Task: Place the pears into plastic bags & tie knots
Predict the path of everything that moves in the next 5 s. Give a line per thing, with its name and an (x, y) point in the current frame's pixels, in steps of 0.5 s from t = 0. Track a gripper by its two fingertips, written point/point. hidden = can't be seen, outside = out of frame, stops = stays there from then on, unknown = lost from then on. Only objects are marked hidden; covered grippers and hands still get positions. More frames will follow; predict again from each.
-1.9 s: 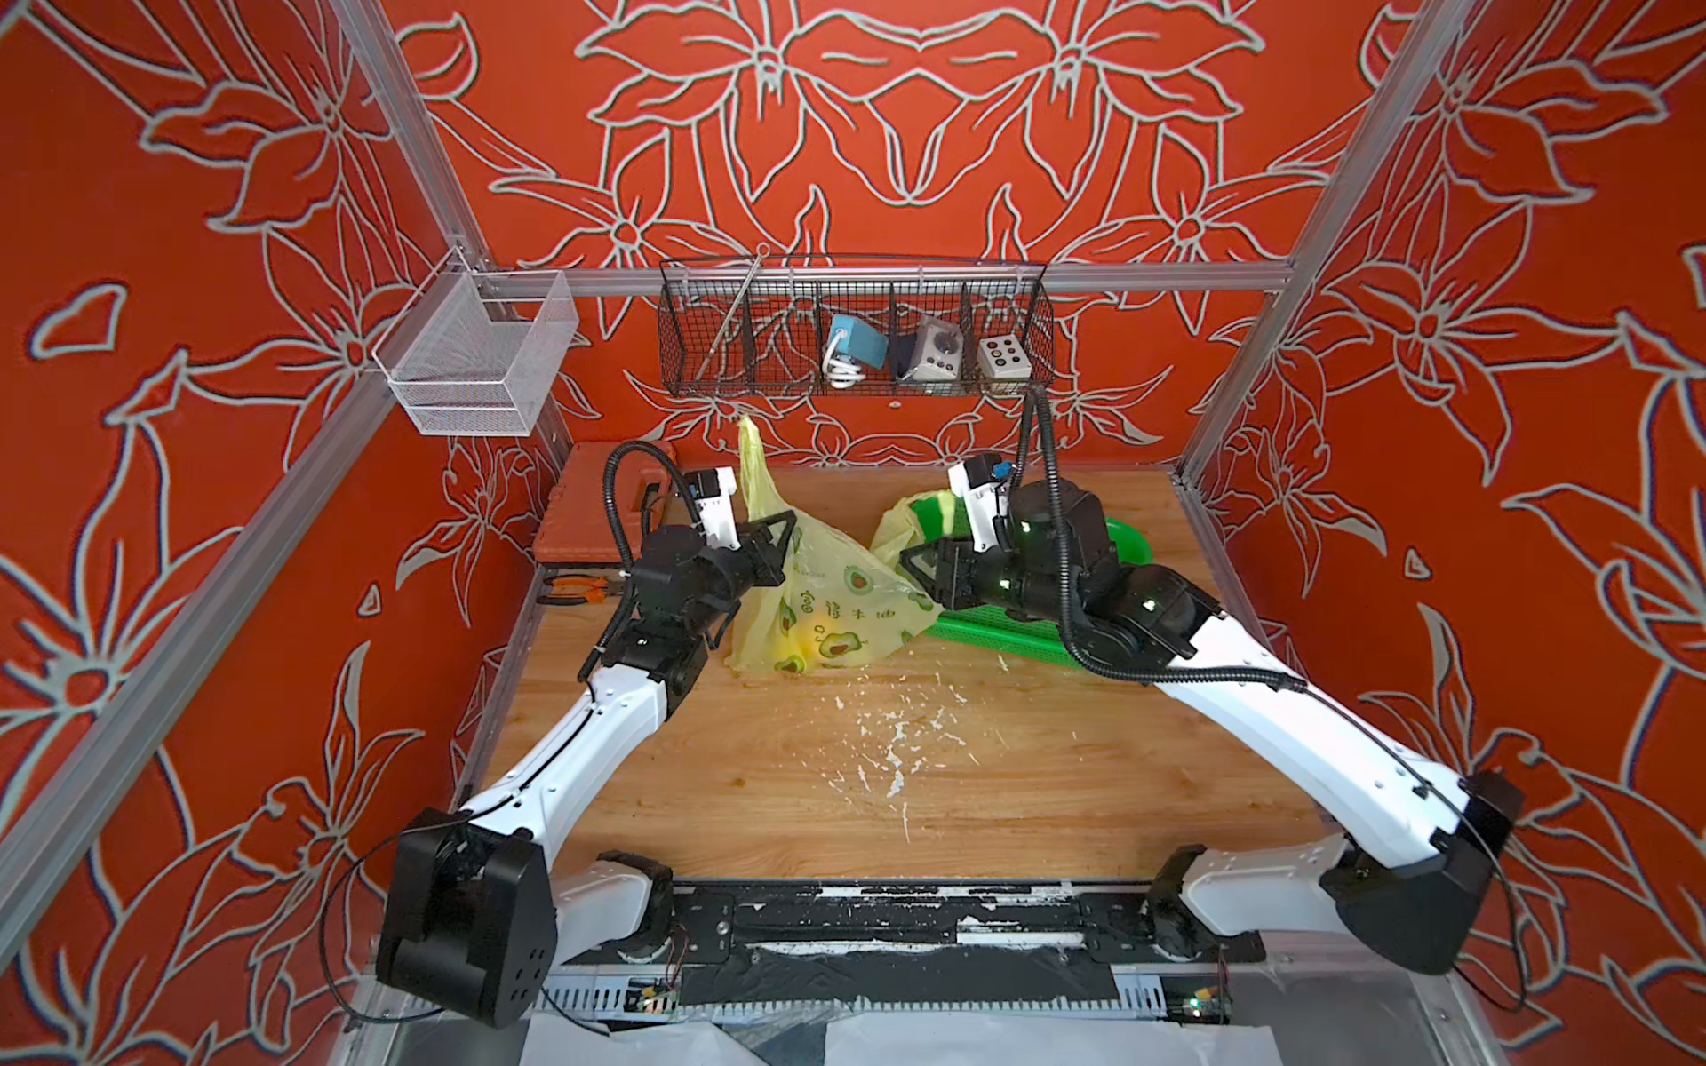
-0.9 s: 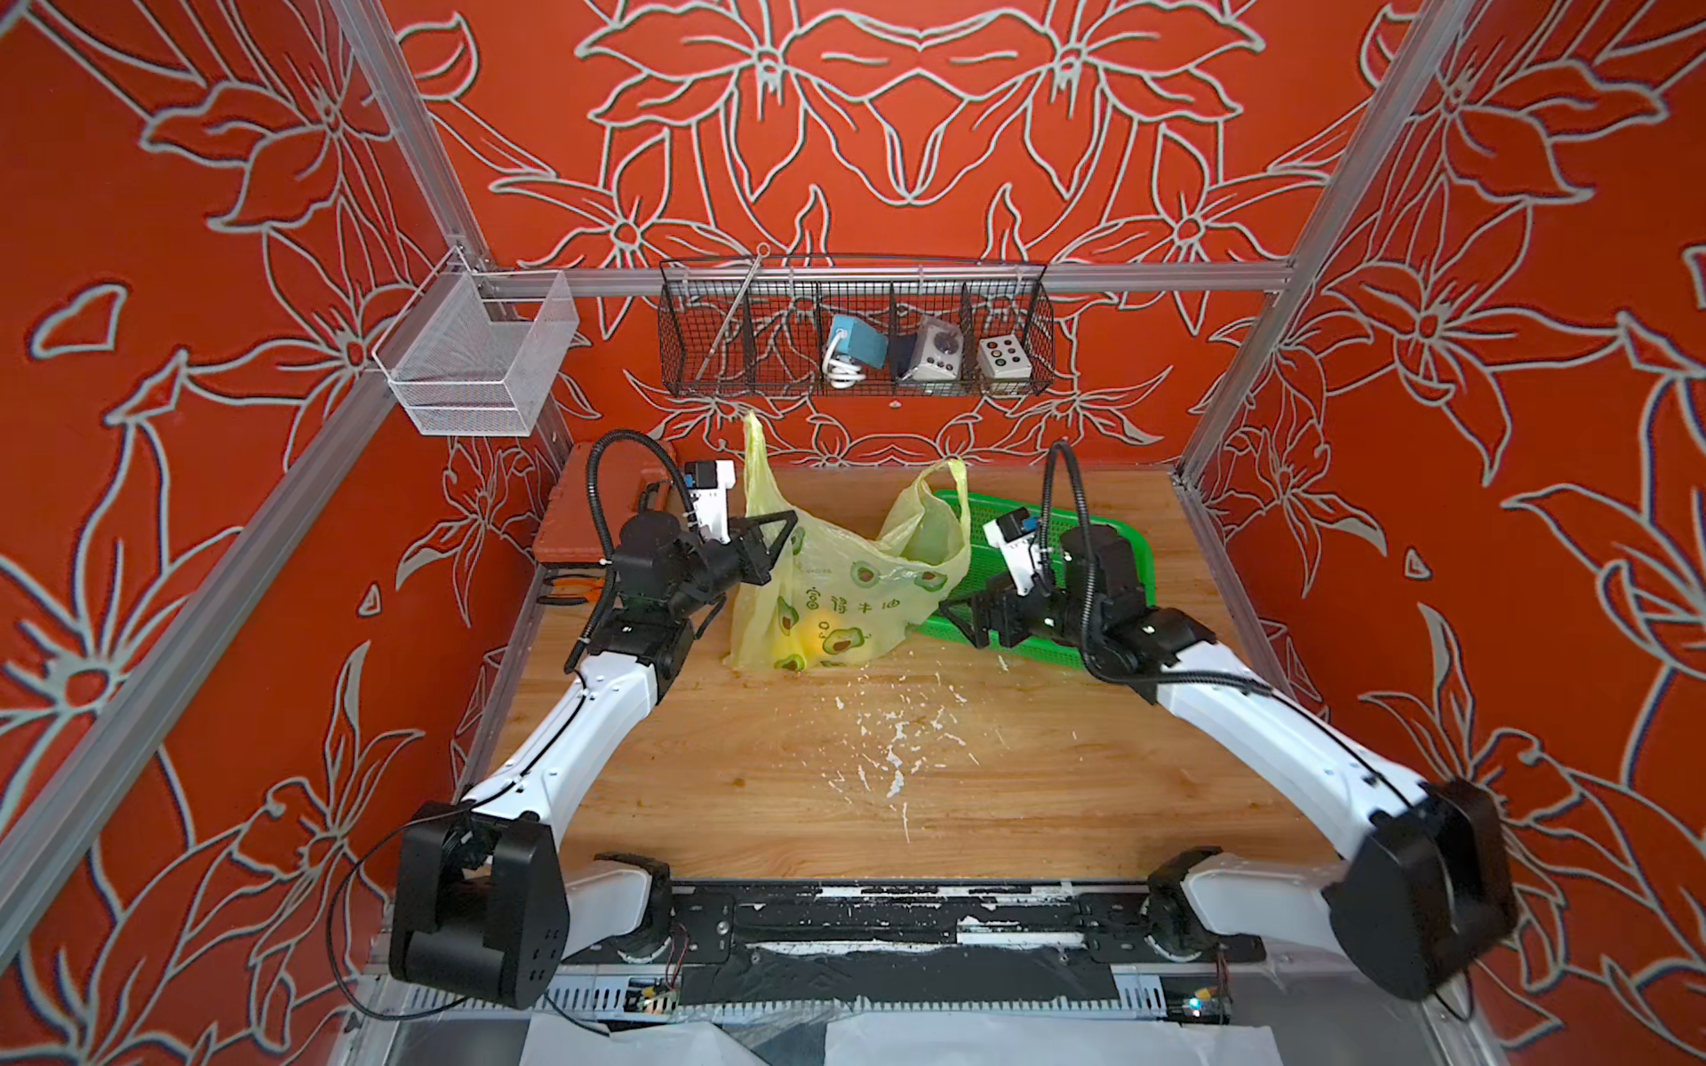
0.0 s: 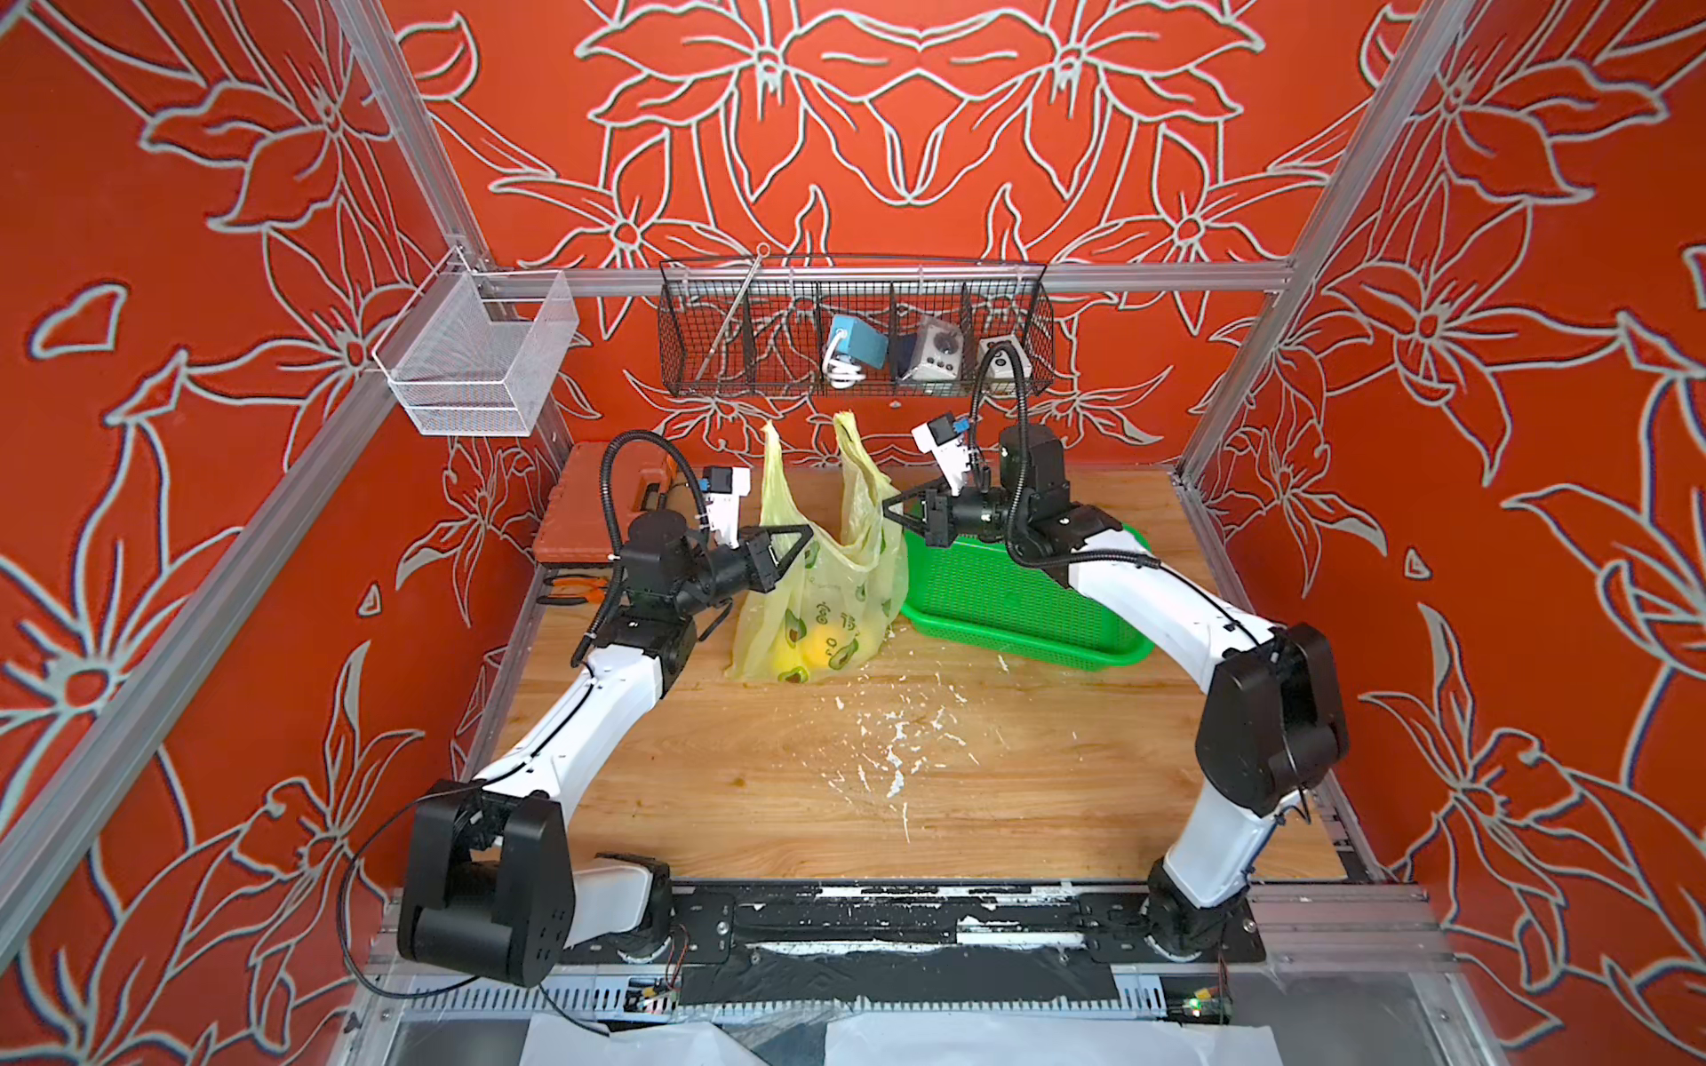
green plastic basket: (1026, 581) (1026, 584) (1053, 605) stops
robot's left gripper: (809, 531)/(810, 531) (786, 493)/(788, 493) (791, 501)/(792, 501) (791, 519)/(793, 518) (794, 512)/(796, 511) (803, 518)/(804, 518) (814, 527)/(815, 527) (819, 532)/(820, 532) stops
robot's right gripper: (879, 507)/(880, 507) (929, 558)/(929, 558) (892, 597)/(902, 593) (945, 588)/(990, 547) (930, 642)/(963, 597) (907, 585)/(946, 548) (910, 540)/(945, 505) (933, 516)/(969, 489) (884, 504)/(905, 485) (901, 498)/(901, 498) (881, 575)/(902, 554)

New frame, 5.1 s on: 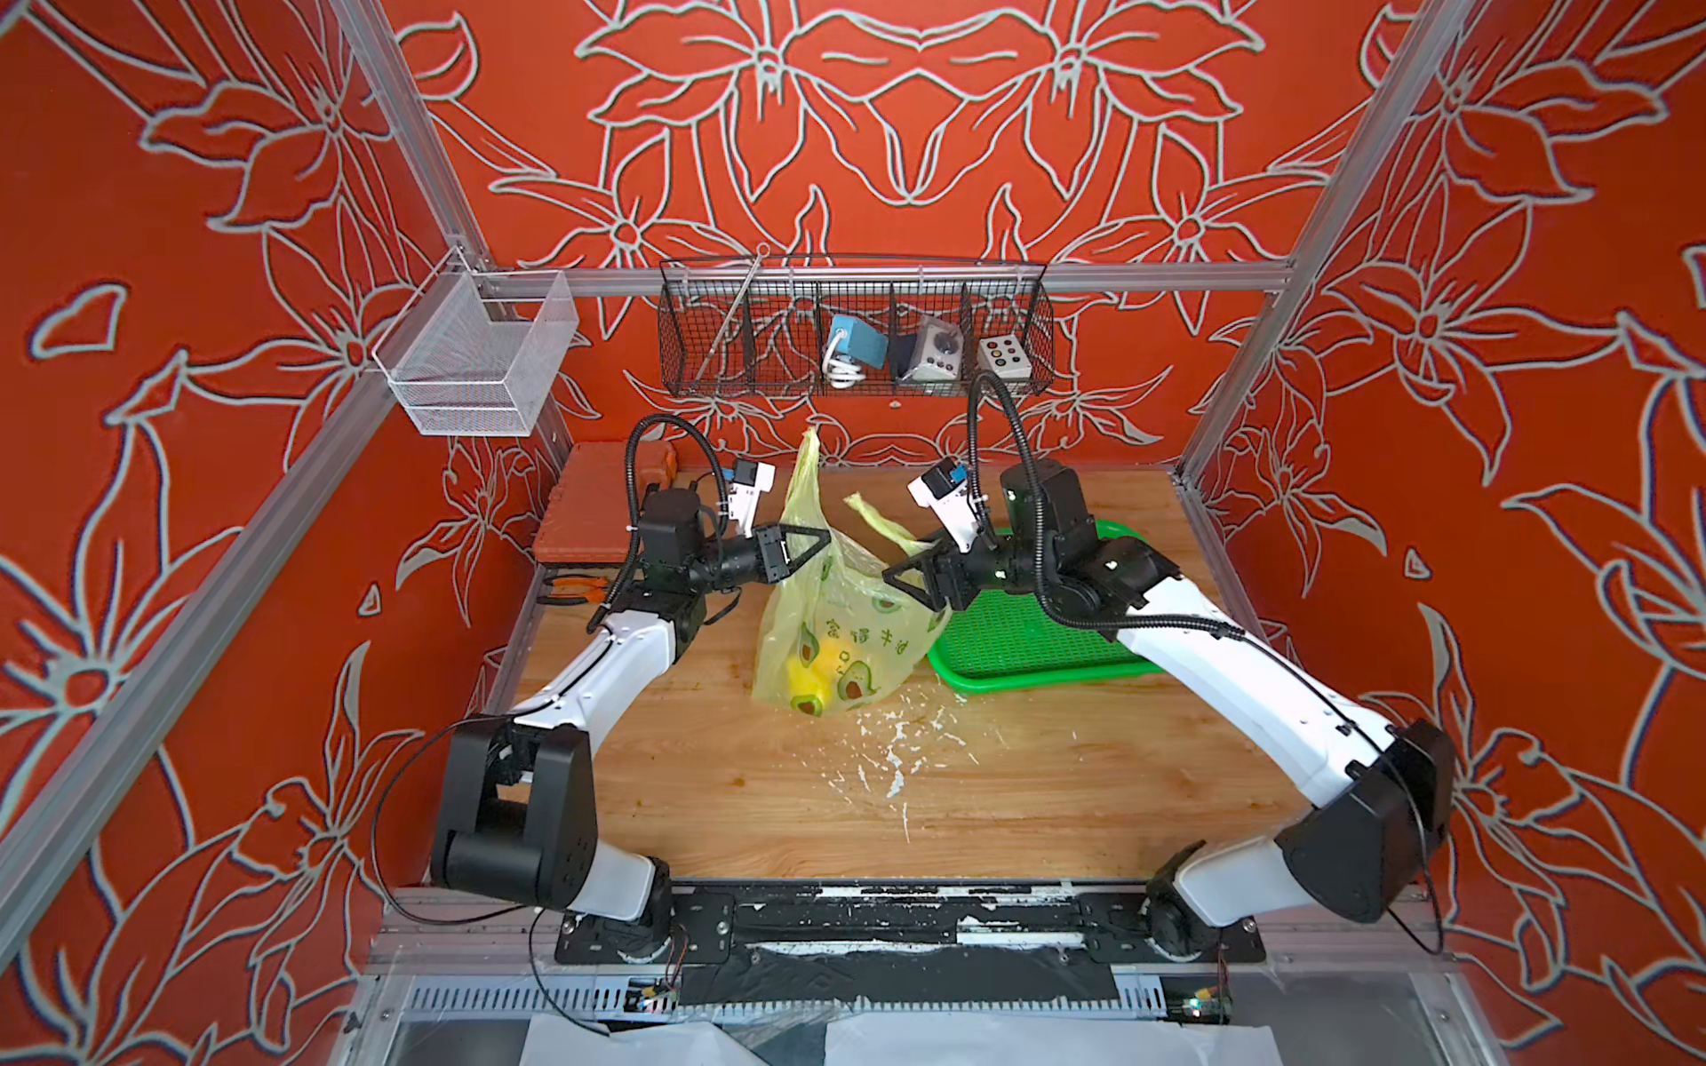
robot's left gripper: (829, 537)/(830, 537) (832, 539)/(833, 539) (833, 540)/(834, 540) (836, 538)/(837, 538) (837, 537)/(838, 537) (850, 546)/(851, 546) (855, 544)/(855, 544) (846, 564)/(860, 572) (837, 573)/(857, 583) (837, 556)/(856, 564) (841, 557)/(850, 561)
robot's right gripper: (884, 576)/(909, 552) (931, 544)/(961, 519) (926, 547)/(955, 522) (912, 538)/(913, 537) (920, 522)/(921, 521) (897, 540)/(898, 538) (878, 534)/(879, 533) (871, 539)/(872, 538) (872, 540)/(872, 539) (879, 555)/(879, 554) (871, 562)/(871, 560)

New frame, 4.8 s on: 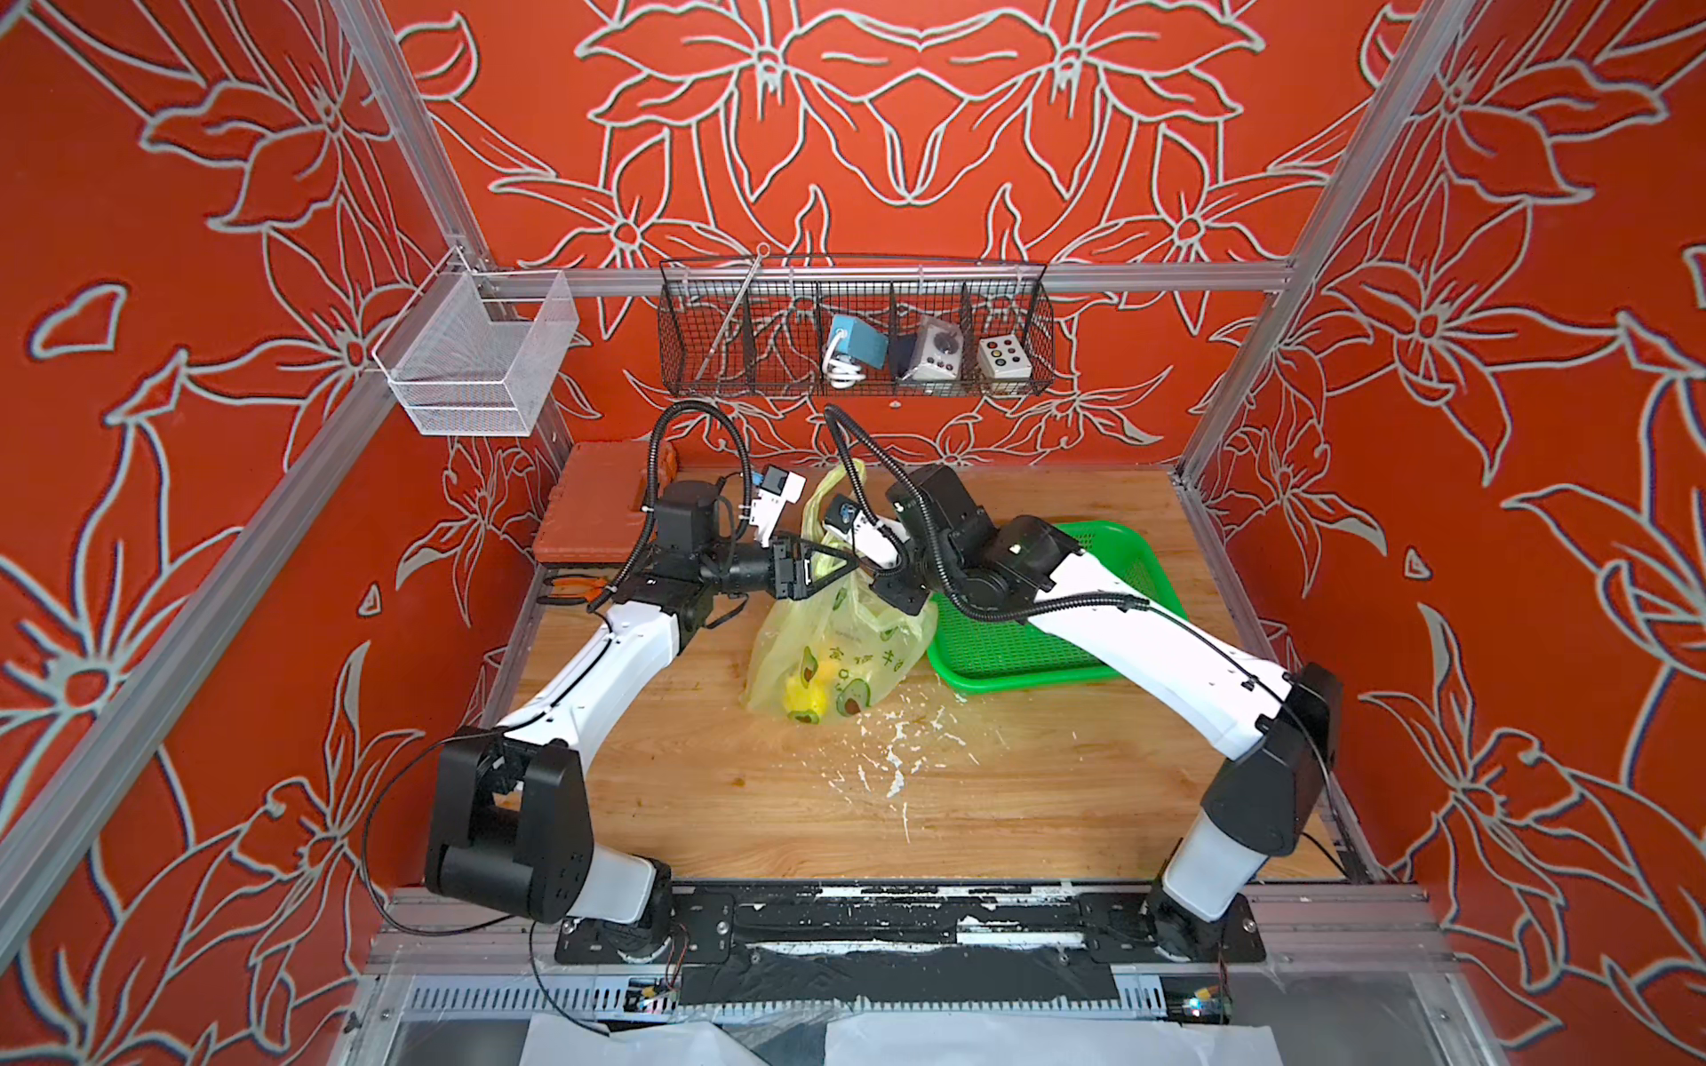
robot's left gripper: (838, 555)/(856, 562) (836, 557)/(837, 557) (838, 545)/(839, 546) (856, 544)/(856, 544) (843, 523)/(844, 524) (847, 527)/(847, 527) (846, 529)/(847, 529) (846, 529)/(847, 529) (850, 526)/(855, 529) (869, 521)/(876, 523) (881, 537)/(881, 537)
robot's right gripper: (872, 562)/(873, 560) (862, 577)/(889, 533) (846, 466)/(881, 431) (844, 439)/(844, 439) (888, 472)/(889, 472) (882, 551)/(883, 550) (897, 531)/(898, 531) (883, 547)/(884, 546) (882, 550)/(884, 549) (883, 550)/(884, 550) (899, 558)/(900, 558)

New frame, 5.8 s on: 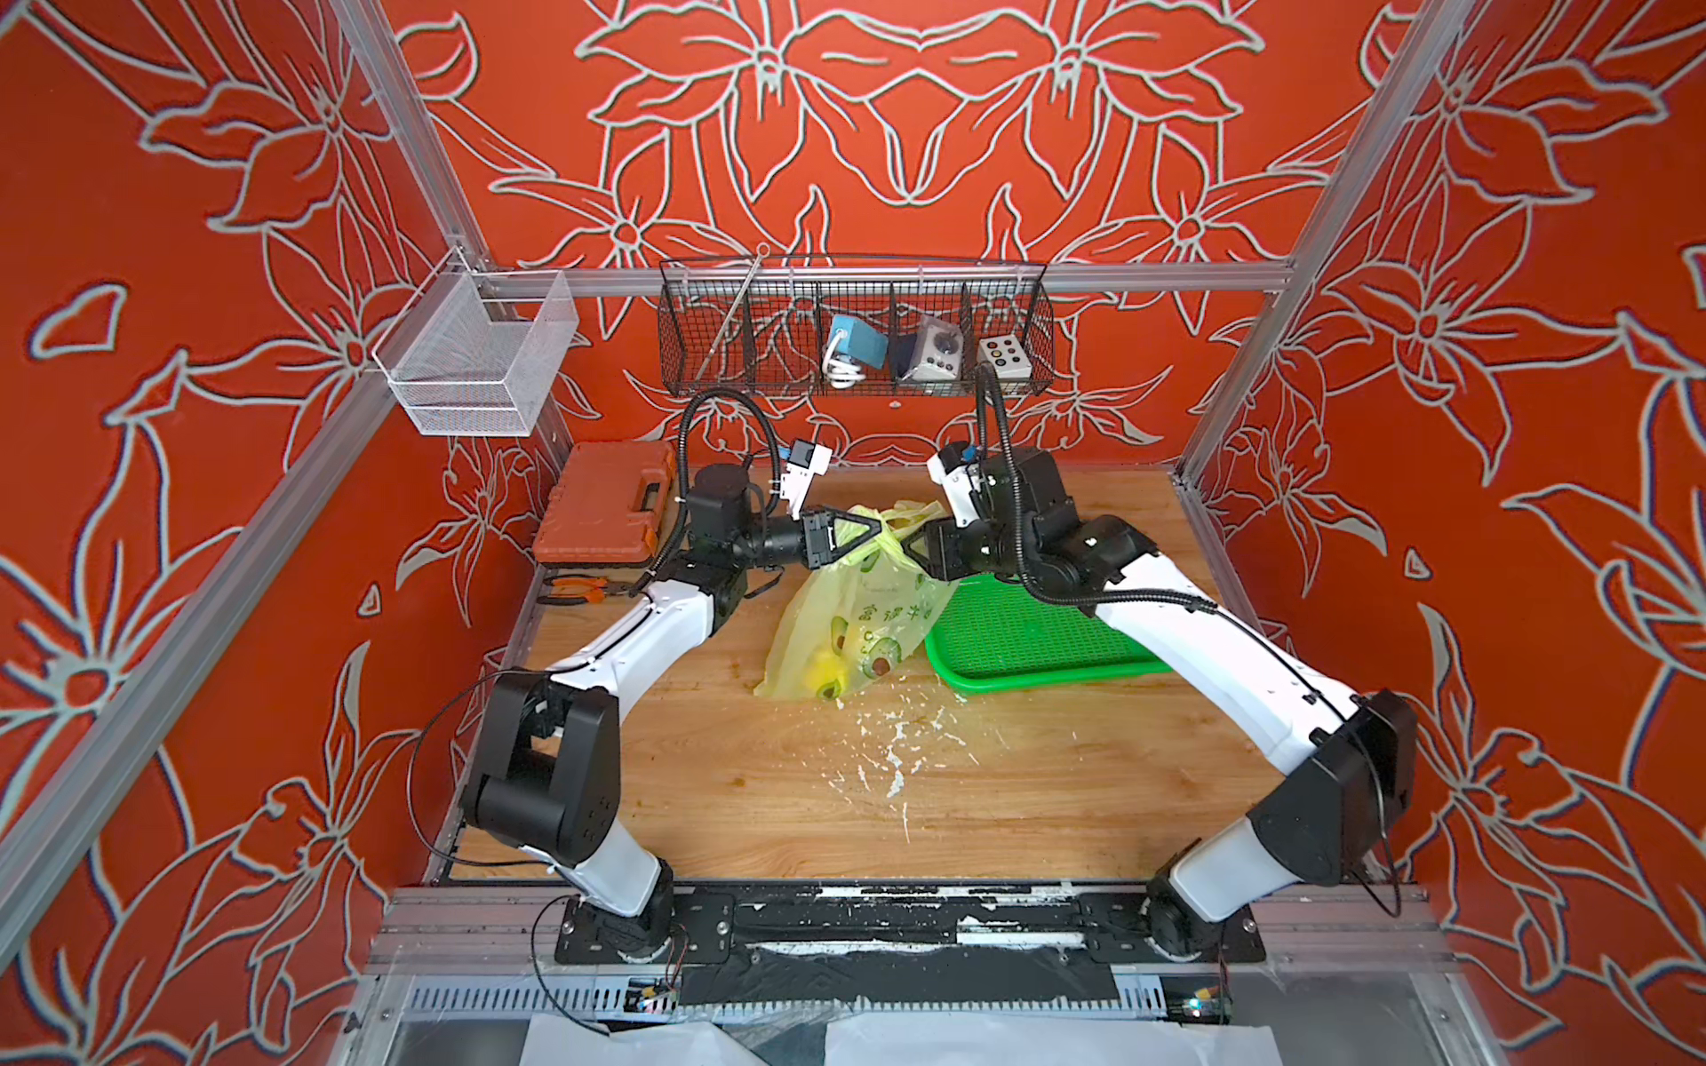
robot's right gripper: (904, 544)/(926, 540) (914, 523)/(942, 528) (849, 561)/(875, 570) (855, 532)/(881, 543) (845, 520)/(870, 533) (847, 519)/(872, 531) (855, 491)/(880, 505) (843, 502)/(852, 510) (853, 496)/(853, 497) (855, 498)/(859, 505) (862, 524)/(870, 534)

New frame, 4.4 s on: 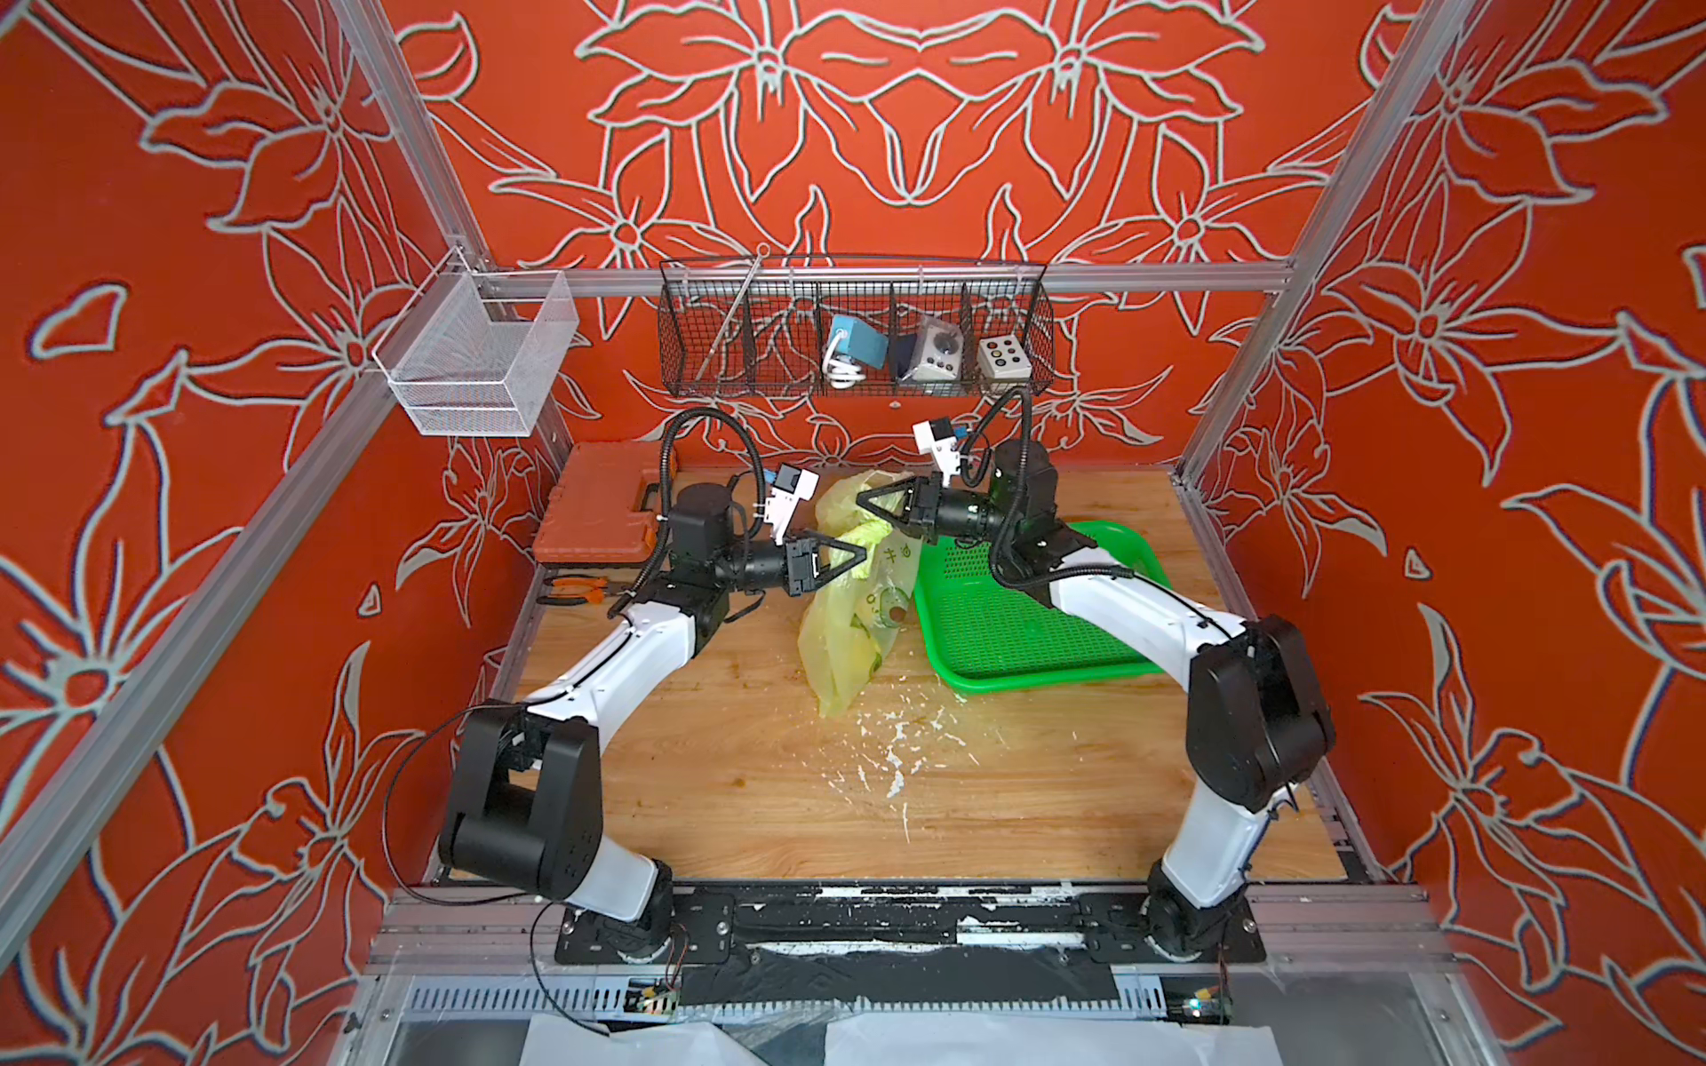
robot's right gripper: (857, 499)/(858, 500) (859, 521)/(867, 531) (873, 520)/(888, 532) (876, 515)/(891, 527) (879, 521)/(896, 533) (885, 519)/(905, 530) (873, 520)/(889, 528) (875, 521)/(895, 531) (886, 504)/(918, 527) (910, 511)/(949, 529) (906, 523)/(934, 539)

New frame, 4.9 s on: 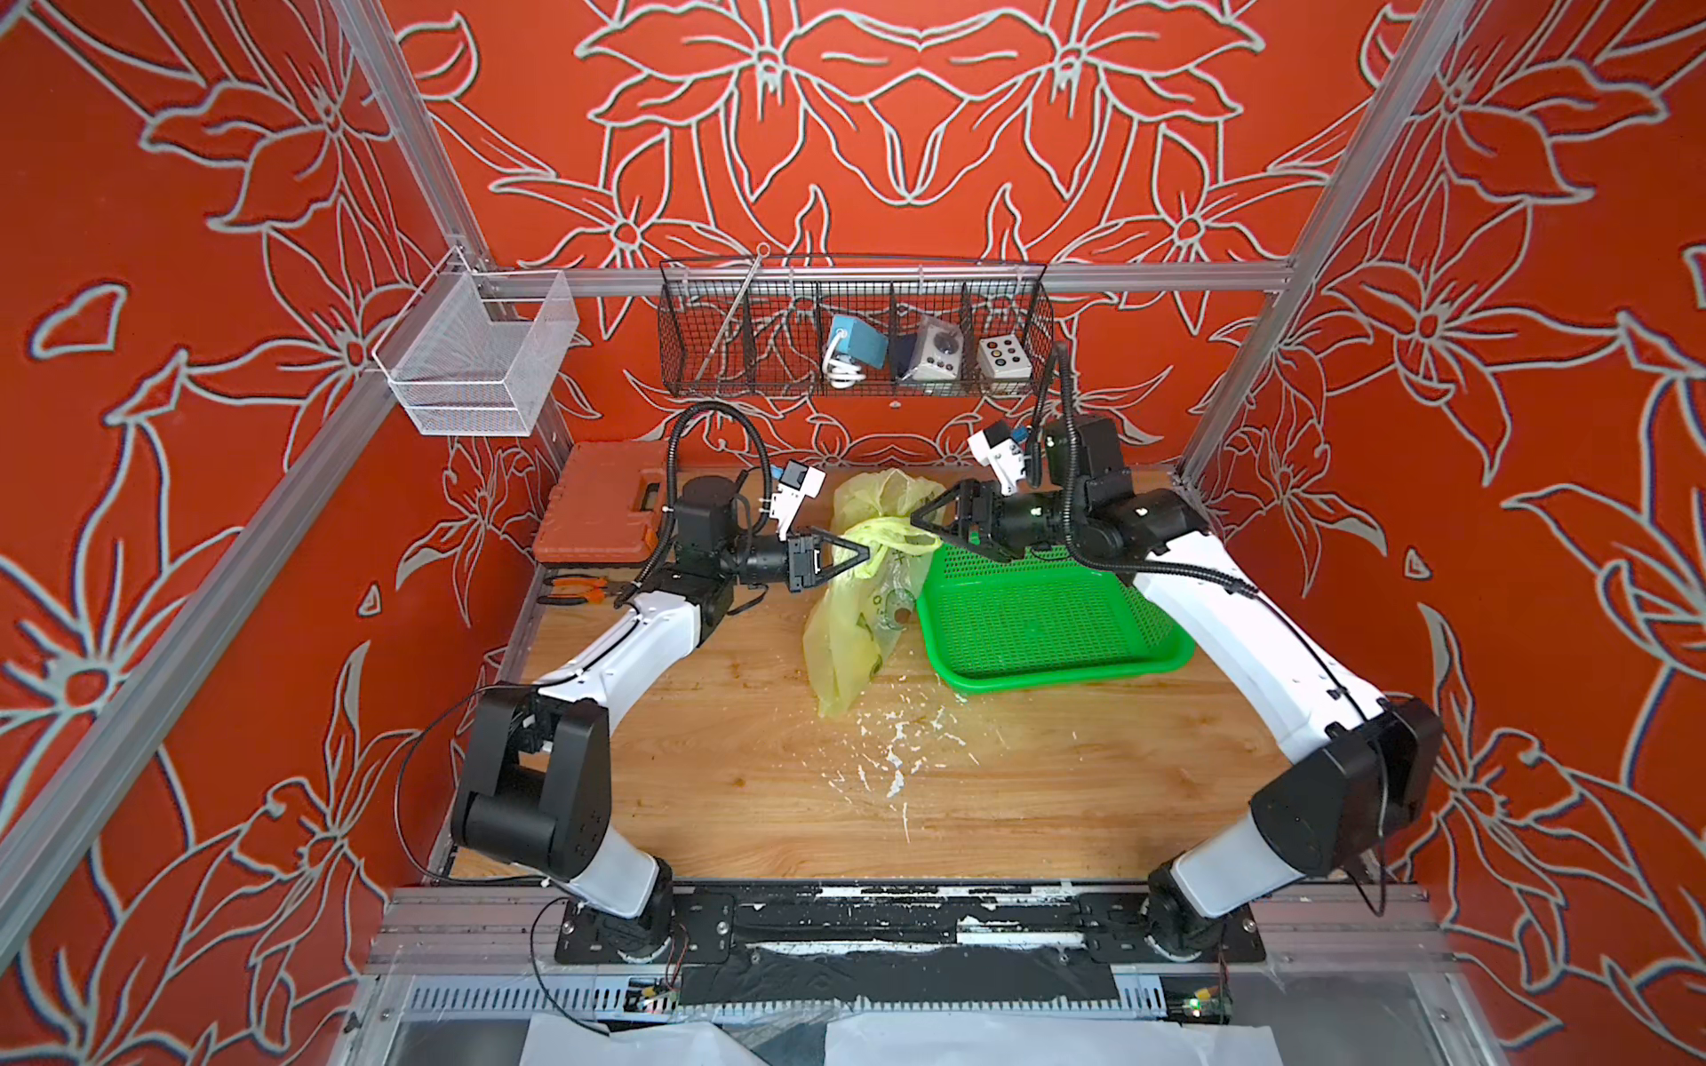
robot's left gripper: (868, 554)/(868, 554) (868, 554)/(868, 554) (868, 556)/(869, 556) (868, 562)/(869, 563) (869, 567)/(870, 567) (870, 574)/(870, 575) (870, 575)/(870, 575) (869, 572)/(870, 573) (841, 552)/(846, 556) (839, 530)/(844, 533) (848, 525)/(853, 527)
robot's right gripper: (912, 519)/(939, 535) (892, 530)/(919, 546) (862, 524)/(890, 538) (855, 516)/(883, 532) (850, 530)/(866, 539) (846, 535)/(850, 537) (846, 522)/(848, 529) stops

